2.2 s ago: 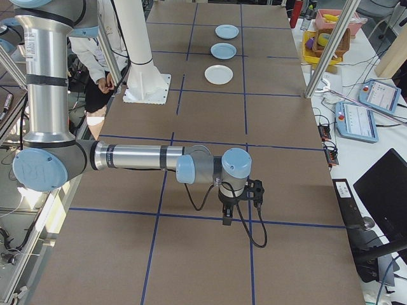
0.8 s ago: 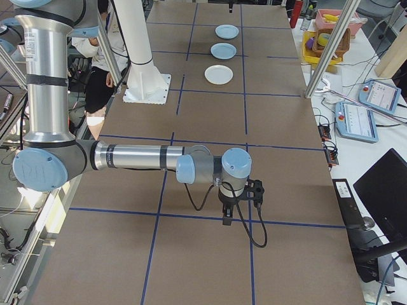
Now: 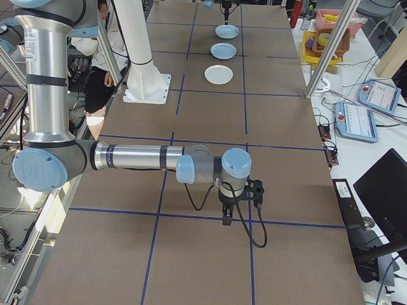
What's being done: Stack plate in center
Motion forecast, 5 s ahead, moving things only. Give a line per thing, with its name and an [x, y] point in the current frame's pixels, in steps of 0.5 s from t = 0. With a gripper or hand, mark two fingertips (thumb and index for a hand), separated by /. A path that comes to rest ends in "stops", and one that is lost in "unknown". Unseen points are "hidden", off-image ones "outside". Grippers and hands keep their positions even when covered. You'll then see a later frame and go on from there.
light blue plate: [227, 31] [227, 31] [227, 31] [225, 29] [224, 32] [226, 40] [225, 45] [224, 48] stops
left gripper (far arm): [226, 25]/[226, 24] [225, 27]/[225, 25] [224, 28]/[224, 26] [224, 25]/[224, 24] [224, 27]/[224, 26] [223, 34]/[223, 33] [224, 38]/[224, 36] [225, 39]/[225, 37] [224, 47]/[224, 45] [223, 58]/[223, 56] [221, 63]/[221, 61]
human hand on the left: outside outside [100, 47]/[102, 52] [108, 71]/[108, 77] [112, 84]/[112, 90] stops

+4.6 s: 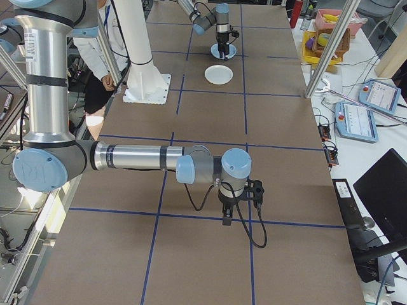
white plate: [219, 74] [219, 74] [220, 74] [221, 70] [222, 55] [223, 47] stops
left gripper (far arm): [223, 60]/[223, 58] [221, 63]/[221, 62] [219, 66]/[219, 65] [218, 64]/[218, 62] [220, 49]/[220, 48] [221, 40]/[221, 39] [221, 40]/[221, 38] [221, 39]/[221, 38] [224, 32]/[224, 30] [228, 22]/[228, 20] outside

